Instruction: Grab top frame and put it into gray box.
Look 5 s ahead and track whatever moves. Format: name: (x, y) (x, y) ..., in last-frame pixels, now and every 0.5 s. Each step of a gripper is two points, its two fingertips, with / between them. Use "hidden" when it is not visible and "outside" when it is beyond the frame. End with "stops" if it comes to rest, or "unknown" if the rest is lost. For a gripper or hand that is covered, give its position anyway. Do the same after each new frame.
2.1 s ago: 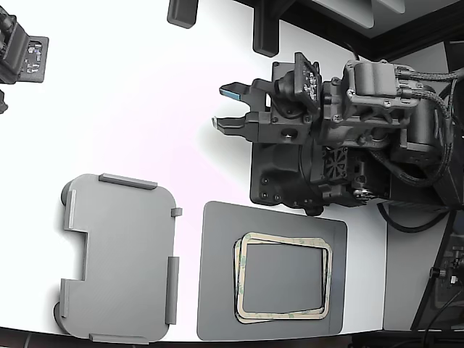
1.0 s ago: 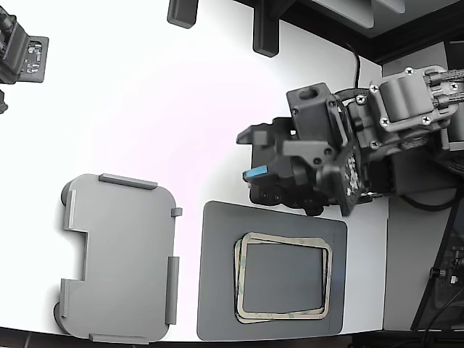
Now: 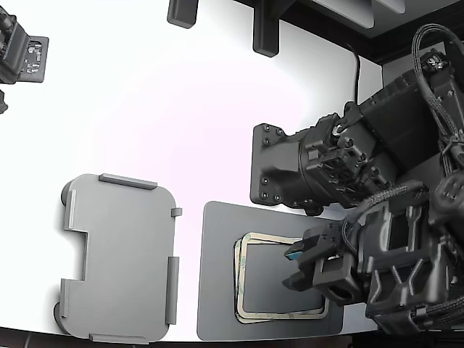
black robot gripper: (285, 254)/(283, 283) (314, 288)/(312, 314) (310, 300)/(308, 325) (308, 310)/(305, 334) (307, 313)/(304, 335) (304, 311)/(301, 331) (303, 310)/(300, 330) (301, 309)/(299, 327) (299, 309)/(298, 325) (301, 310)/(300, 323) (302, 317)/(299, 326)

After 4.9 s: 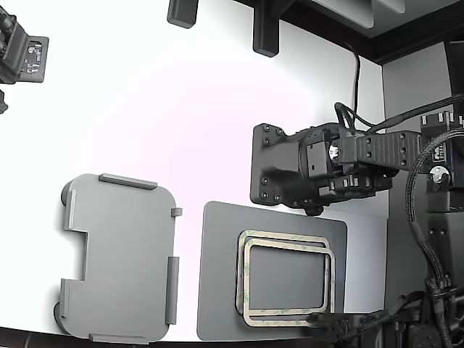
beige rectangular frame: (289, 284) (277, 291) (266, 299) (220, 285) (152, 257) (133, 264) (131, 262) (128, 261) (125, 261) stops
black robot gripper: (307, 318)/(304, 329) (286, 311)/(282, 313) (264, 304)/(260, 298) (232, 270)/(229, 265) (192, 217)/(191, 221) (175, 234)/(173, 238) (173, 234)/(171, 237) (170, 234)/(169, 238) (167, 235)/(166, 239) stops

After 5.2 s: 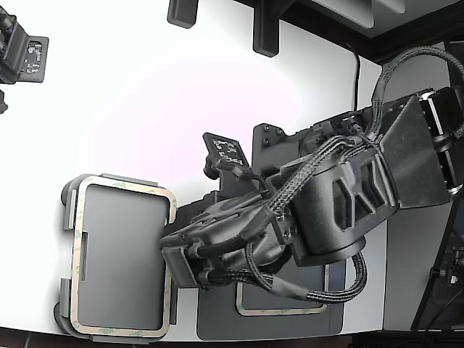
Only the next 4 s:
black robot gripper: (165, 232)/(164, 236) (165, 232)/(164, 236) (164, 233)/(163, 236) (164, 233)/(162, 236) (164, 225)/(153, 229) (164, 172)/(148, 180) (179, 127)/(164, 143) (203, 105)/(192, 130) (221, 88)/(214, 120)

